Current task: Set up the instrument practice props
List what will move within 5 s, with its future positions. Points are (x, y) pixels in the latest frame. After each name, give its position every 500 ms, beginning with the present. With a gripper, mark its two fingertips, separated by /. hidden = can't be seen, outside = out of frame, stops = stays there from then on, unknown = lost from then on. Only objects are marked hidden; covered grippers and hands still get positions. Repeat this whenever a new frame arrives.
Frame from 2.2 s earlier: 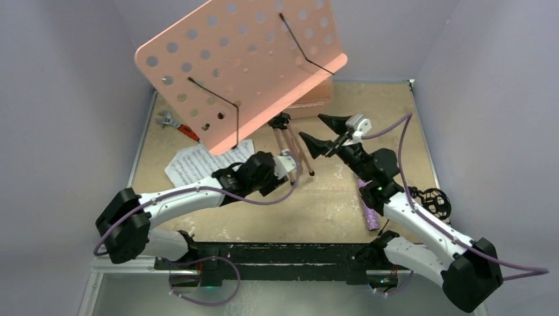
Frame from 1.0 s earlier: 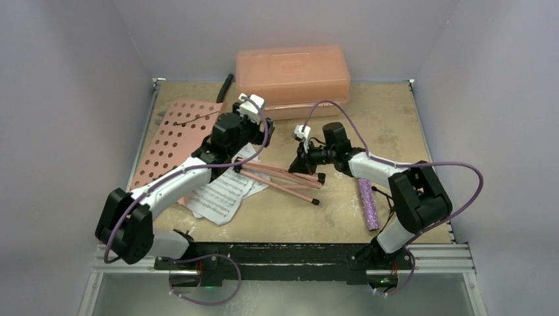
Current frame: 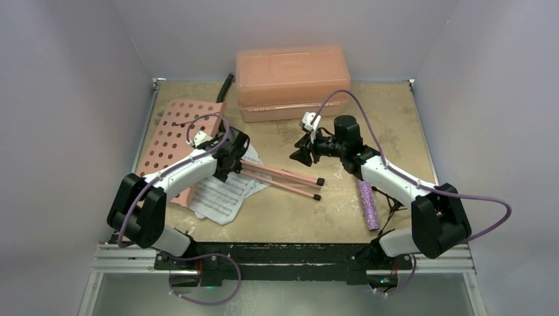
pink music stand: (197, 151) (199, 151) (202, 147) (217, 135) (227, 130) (233, 129) (227, 129) (224, 129) stops
robot's left gripper: (226, 171)/(237, 153) (230, 167)/(234, 157) (231, 163)/(232, 160) (230, 149)/(232, 147) (234, 139)/(237, 138) (231, 122)/(234, 121) (228, 104)/(228, 104) (221, 142)/(243, 131) (224, 152)/(241, 142) (232, 148)/(237, 144) (230, 149)/(232, 147)
robot's right gripper: (289, 155)/(294, 145) (289, 156)/(294, 146) (289, 162)/(296, 146) (290, 125)/(308, 106) (286, 115)/(304, 102) (270, 140)/(278, 133) (252, 155)/(259, 152) (261, 165)/(274, 160) (265, 170)/(277, 163) (266, 171)/(279, 164) (262, 171)/(270, 167)

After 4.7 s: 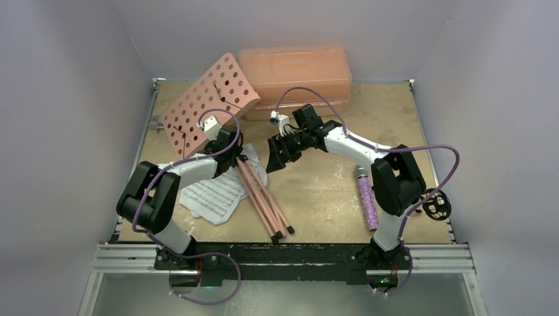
pink music stand: (224, 129) (222, 129) (219, 126) (216, 120) (216, 97) (240, 61) (272, 45) (292, 49) (301, 50) (303, 48) (307, 48)
robot's left gripper: (232, 147)/(235, 146) (228, 149)/(230, 147) (227, 146)/(230, 144) (226, 141)/(229, 140) (229, 130)/(231, 128) (247, 80)/(251, 80) (277, 63)/(280, 64) (297, 69)/(300, 71) (299, 66)/(302, 68) (303, 63)/(306, 65) (305, 55)/(308, 57)
robot's right gripper: (265, 170)/(276, 164) (259, 171)/(267, 166) (247, 178)/(251, 174) (246, 177)/(249, 175) (247, 168)/(248, 168) (254, 128)/(254, 128) (278, 110)/(278, 110) (295, 112)/(295, 112) (301, 107)/(301, 107) (308, 110)/(308, 110) (313, 110)/(313, 110)

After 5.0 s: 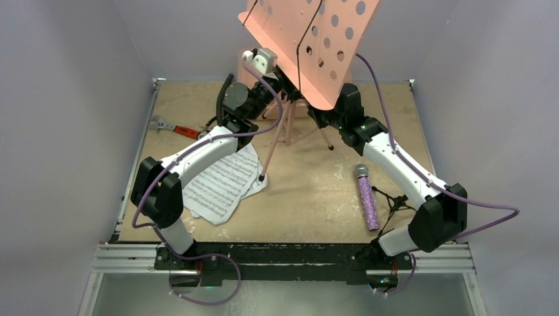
pink music stand: (307, 48) (307, 51) (309, 58) (309, 64) (306, 67) (311, 65) (311, 57) (309, 58) stops
robot's left gripper: (305, 55)/(308, 57) (308, 57)/(311, 59) (308, 71)/(311, 73) (299, 80)/(301, 83) (298, 84)/(301, 87) (293, 89)/(296, 93) (263, 82)/(275, 100) (271, 122)/(282, 142) (267, 146)/(279, 159) (276, 153)/(283, 158) (282, 157)/(283, 158)
robot's right gripper: (313, 110)/(313, 109) (317, 116)/(317, 116) (319, 127)/(319, 127) (312, 133)/(313, 133) (313, 139)/(313, 139) (312, 144)/(313, 143) (319, 138)/(323, 135) (318, 141)/(323, 137) (316, 143)/(326, 136) (315, 143)/(326, 136) (311, 139)/(321, 132)

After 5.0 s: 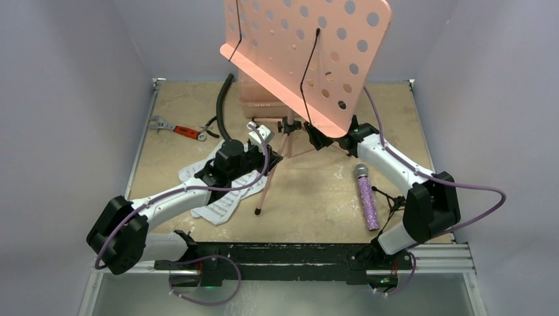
pink music stand: (305, 60) (309, 58) (304, 54) (294, 53) (290, 54) (289, 54) (289, 54) (289, 54) (289, 54) (291, 53) (297, 51)
robot's left gripper: (282, 157)/(283, 158) (290, 157)/(292, 158) (301, 156)/(302, 157) (339, 199)/(339, 199) (334, 183)/(338, 192) (311, 154)/(324, 172) (265, 142)/(286, 151) (241, 141)/(264, 144) (245, 134)/(266, 137) (256, 124)/(273, 127) (270, 117)/(282, 121)
robot's right gripper: (311, 139)/(321, 132) (310, 136)/(320, 129) (312, 128)/(322, 122) (299, 120)/(307, 113) (296, 120)/(309, 111) (303, 119)/(325, 108) (296, 146)/(314, 133) (285, 152)/(297, 140) (287, 143)/(293, 139) (288, 143)/(290, 141) (291, 137)/(293, 136)

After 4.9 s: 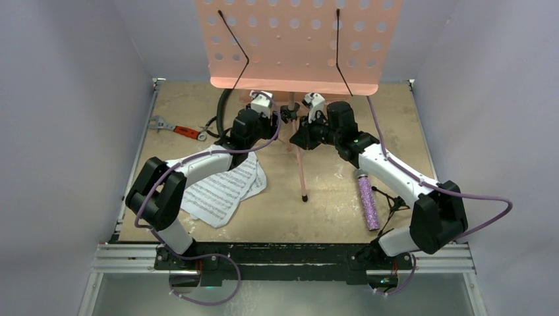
sheet music page: (227, 179) (227, 179) (227, 179) (227, 179) (227, 179) (227, 179) (227, 179) (227, 179) (241, 177) (261, 169) (277, 163)
sheet music page: (218, 187) (218, 187) (218, 187) (218, 187) (218, 187) (218, 187) (218, 187) (218, 187) (230, 187) (242, 182) (246, 180)
robot's left gripper: (267, 119)/(280, 123) (275, 112)/(286, 116) (265, 118)/(282, 125) (229, 136)/(254, 139) (213, 174)/(239, 170) (237, 179)/(259, 176) (264, 179)/(282, 182) (265, 182)/(270, 183) (275, 174)/(275, 174) (287, 145)/(287, 145) (292, 132)/(292, 132)
robot's right gripper: (289, 139)/(291, 138) (292, 133)/(294, 132) (286, 138)/(295, 133) (287, 145)/(304, 135) (303, 145)/(324, 138) (309, 145)/(332, 146) (309, 144)/(332, 144) (308, 140)/(331, 140) (302, 140)/(324, 135) (297, 153)/(316, 142) (284, 159)/(299, 146)

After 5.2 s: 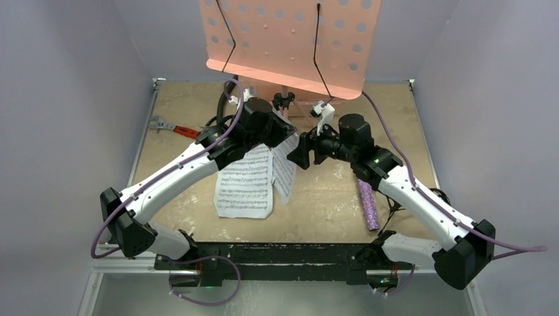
sheet music page: (282, 162) (292, 168) (304, 163) (315, 153) (305, 160) (297, 158) (288, 146) (284, 139) (280, 133) (276, 115) (267, 86)
robot's left gripper: (296, 129)/(296, 129) (303, 129)/(303, 129) (275, 135)/(291, 122) (254, 122)/(279, 124) (266, 137)/(284, 159) (266, 140)/(281, 163) (262, 140)/(276, 161) (260, 137)/(274, 156) (275, 132)/(281, 143) (276, 120)/(276, 120) (261, 80)/(261, 80)
robot's right gripper: (286, 155)/(300, 144) (297, 147)/(297, 147) (314, 152)/(314, 152) (332, 156)/(332, 156) (322, 157)/(322, 157) (317, 147)/(317, 147) (313, 138)/(313, 138) (312, 129)/(312, 129) (305, 126)/(305, 126) (310, 99)/(322, 83) (328, 54)/(339, 47)

